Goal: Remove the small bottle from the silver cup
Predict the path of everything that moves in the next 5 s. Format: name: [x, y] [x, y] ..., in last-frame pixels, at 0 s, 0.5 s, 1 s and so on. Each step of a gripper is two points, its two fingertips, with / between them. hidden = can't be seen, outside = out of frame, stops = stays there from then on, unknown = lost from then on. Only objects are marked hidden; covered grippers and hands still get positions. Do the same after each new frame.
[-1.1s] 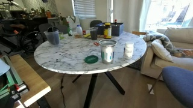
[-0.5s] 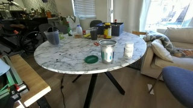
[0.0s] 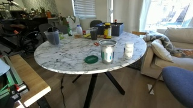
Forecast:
gripper: outside outside outside [81, 1]/[66, 0] [95, 9]/[80, 6] [97, 15]/[83, 12] [111, 29]/[98, 26] [112, 36]/[99, 33] [113, 41]/[105, 39] [114, 43]/[106, 41] [113, 47]/[106, 45]

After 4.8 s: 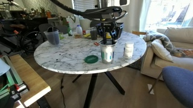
small white bottle with green and orange label: hidden hidden hidden [110, 49] [109, 39] [107, 29] [103, 27] [100, 26] [101, 34] [103, 38] [105, 42]
gripper: [113, 45]/[105, 44] [114, 49]/[106, 47] [114, 48]/[108, 48] [112, 46]/[107, 45] [112, 34]/[106, 34] [105, 18]/[99, 18] [95, 21]/[90, 21] [102, 20]/[97, 20] [103, 29]/[99, 29] [105, 38]/[101, 37] [107, 38]/[101, 37]

